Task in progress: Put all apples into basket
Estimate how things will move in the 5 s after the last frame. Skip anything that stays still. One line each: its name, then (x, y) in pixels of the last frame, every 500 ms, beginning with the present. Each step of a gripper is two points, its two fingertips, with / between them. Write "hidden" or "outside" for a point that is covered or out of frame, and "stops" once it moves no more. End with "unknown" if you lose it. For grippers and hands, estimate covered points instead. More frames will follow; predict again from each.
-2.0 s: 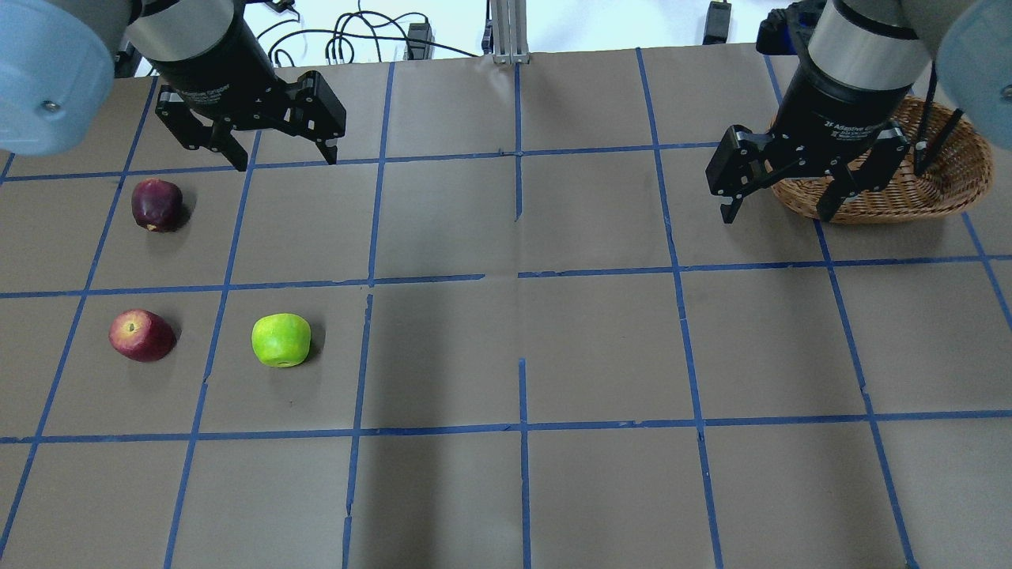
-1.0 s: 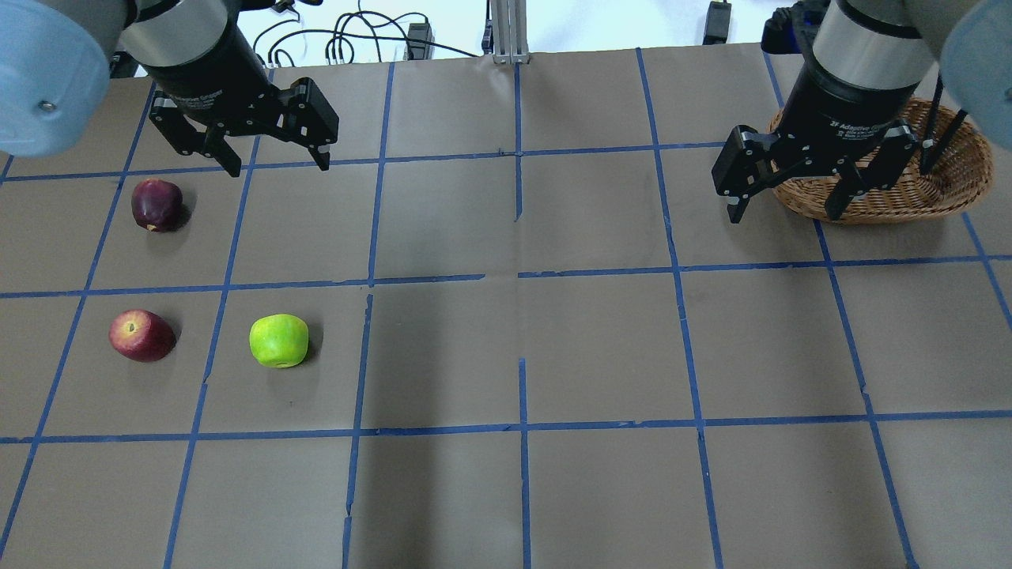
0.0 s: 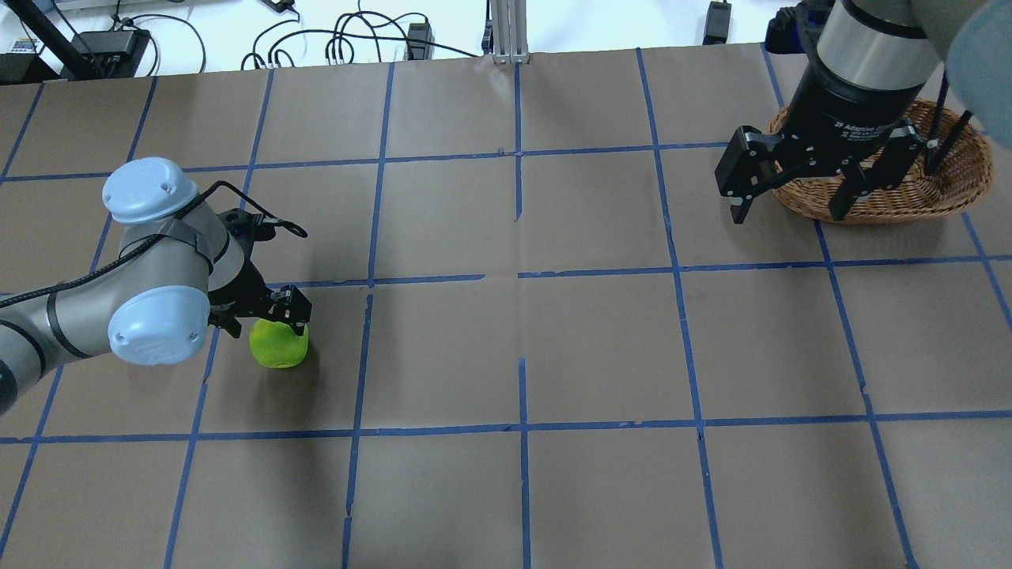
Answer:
green apple: (280, 340) (289, 337) (371, 314) (454, 291) (517, 273) (518, 272) (519, 272) (519, 272) (520, 272) (526, 269) (557, 228)
red apple: hidden hidden hidden hidden hidden hidden (141, 335) (141, 335) (141, 335) (145, 327) (175, 277)
robot's left gripper: (242, 331)/(300, 328) (258, 339)/(308, 335) (320, 289)/(368, 272) (468, 279)/(512, 256) (484, 269)/(534, 243) (370, 198)/(429, 176) (169, 188)/(236, 187) (86, 256)/(144, 259) (118, 325)/(169, 328) (125, 338)/(171, 342) (146, 284)/(189, 283)
robot's right gripper: (738, 217)/(828, 215) (741, 216)/(831, 214) (742, 216)/(832, 215) (742, 218)/(831, 217) (734, 228)/(820, 228) (696, 230)/(773, 228) (586, 239)/(650, 224) (514, 264)/(568, 241) (504, 273)/(554, 250) (501, 283)/(549, 263) (518, 247)/(561, 229)

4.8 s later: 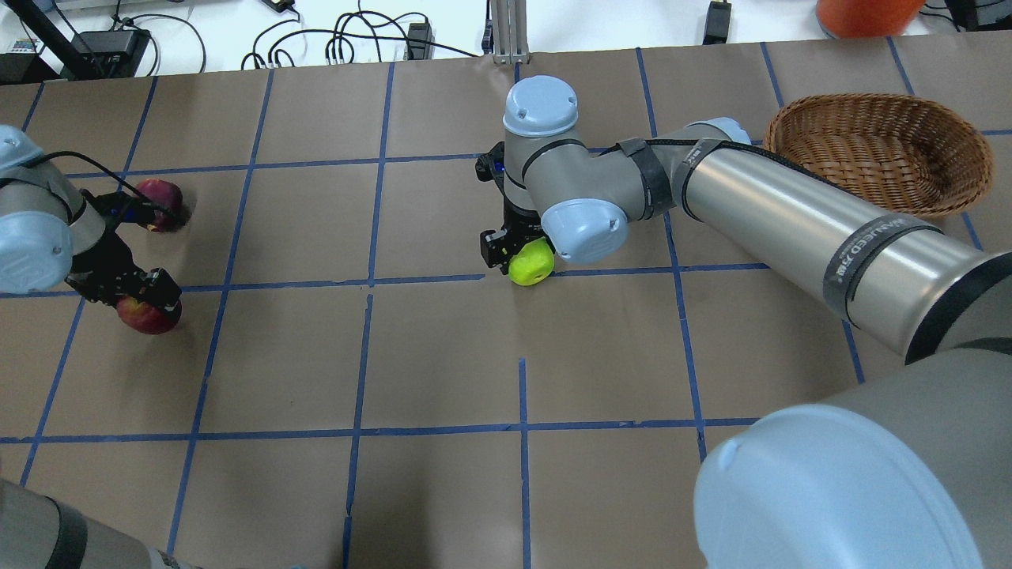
green apple: (530, 261) (612, 187) (824, 122) (890, 140) (938, 155) stops
red apple: (149, 308) (226, 245) (418, 236) (472, 254) (511, 269) (511, 269) (511, 269) (511, 269) (512, 266) (520, 253) (529, 239)
dark purple-red apple: (157, 204) hidden hidden hidden (157, 204) hidden (157, 204) (156, 204) (157, 204) (196, 196) (234, 188)
robot's left gripper: (134, 316)/(175, 318) (211, 250)/(256, 244) (396, 244)/(440, 229) (491, 280)/(534, 263) (454, 242)/(507, 220) (306, 182)/(363, 164) (172, 159)/(226, 157) (120, 164)/(172, 171) (132, 195)/(181, 200) (138, 198)/(181, 203) (180, 182)/(220, 187)
robot's right gripper: (504, 271)/(550, 252) (584, 187)/(631, 173) (791, 124)/(847, 116) (890, 144)/(945, 134) (909, 160)/(962, 150) (909, 145)/(971, 131) (822, 108)/(887, 93) (629, 141)/(690, 142) (514, 217)/(572, 224) (488, 254)/(543, 265) (492, 267)/(535, 276)

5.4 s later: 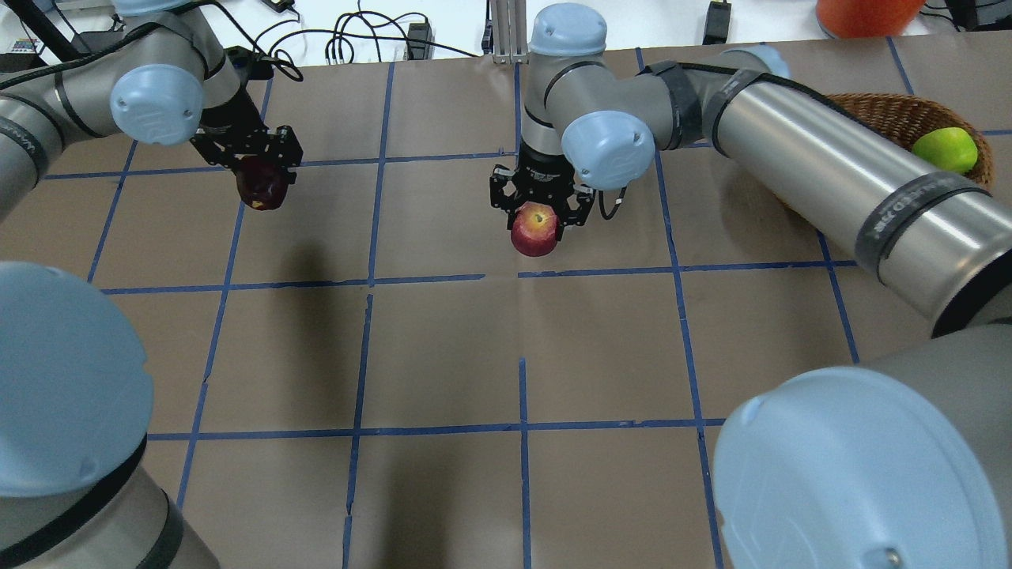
red apple: (534, 229) (713, 156) (838, 138) (893, 155) stops
dark purple-red apple: (263, 182) (406, 213) (495, 241) (528, 261) (525, 264) (525, 264) (525, 264) (525, 264) (528, 264) (538, 242) (668, 181)
robot's left gripper: (247, 179)/(291, 180) (389, 206)/(433, 196) (488, 262)/(532, 250) (474, 237)/(529, 222) (361, 209)/(430, 200) (253, 196)/(335, 186) (241, 195)/(325, 184) (238, 197)/(322, 186) stops
robot's right gripper: (515, 228)/(558, 238) (692, 137)/(741, 144) (838, 142)/(889, 141) (872, 158)/(920, 155) (869, 142)/(934, 138) (713, 132)/(776, 121) (556, 218)/(611, 201) (511, 261)/(563, 241) (500, 269)/(549, 251) (508, 255)/(548, 239) (624, 163)/(673, 151)

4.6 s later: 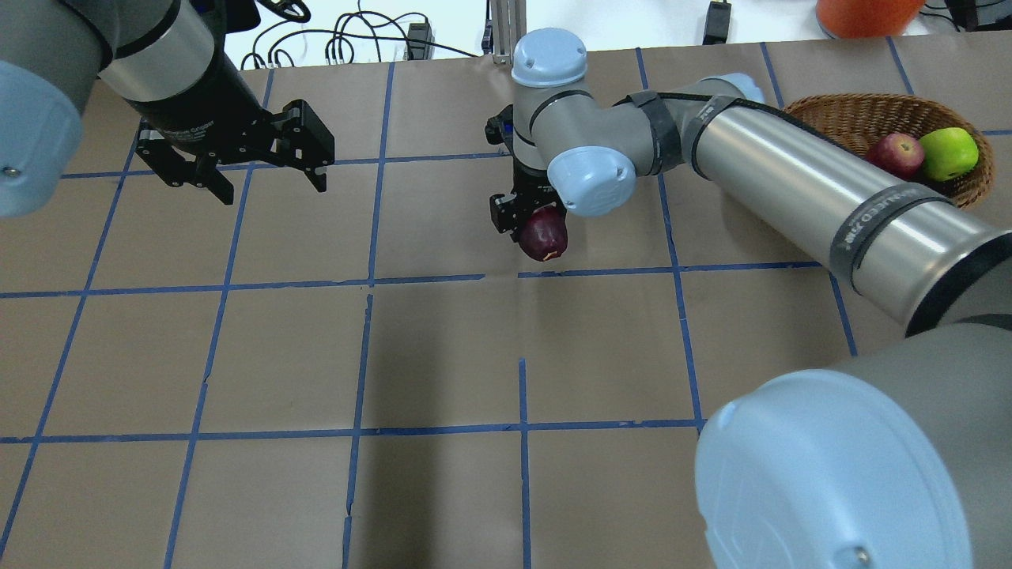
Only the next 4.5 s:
dark purple-red apple: (542, 232) (716, 161) (807, 139) (830, 155) (851, 139) (852, 131) (852, 128) (852, 128) hidden hidden
robot's right gripper: (519, 238)/(560, 222) (682, 141)/(735, 132) (812, 138)/(866, 131) (815, 148)/(868, 140) (820, 142)/(882, 133) (755, 122)/(827, 120) (665, 164)/(746, 166) (679, 186)/(763, 186) (699, 192)/(782, 192) (712, 185)/(797, 186)

